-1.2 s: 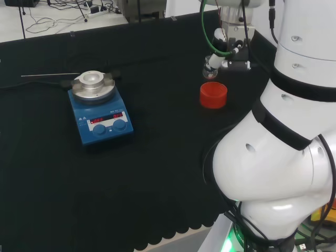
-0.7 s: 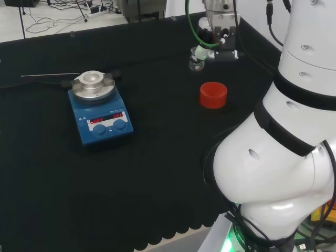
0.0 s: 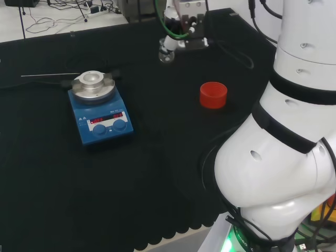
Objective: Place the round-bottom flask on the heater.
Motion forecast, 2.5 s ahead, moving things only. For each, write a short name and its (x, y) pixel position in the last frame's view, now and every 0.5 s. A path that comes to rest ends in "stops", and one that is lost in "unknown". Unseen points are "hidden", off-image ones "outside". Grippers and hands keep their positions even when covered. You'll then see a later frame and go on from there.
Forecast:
glass round-bottom flask: (167, 52) (139, 54) (112, 55) (97, 62) (91, 67) (91, 70)
robot's hand: (168, 48) (138, 46) (112, 49) (95, 56) (90, 63) (91, 66)

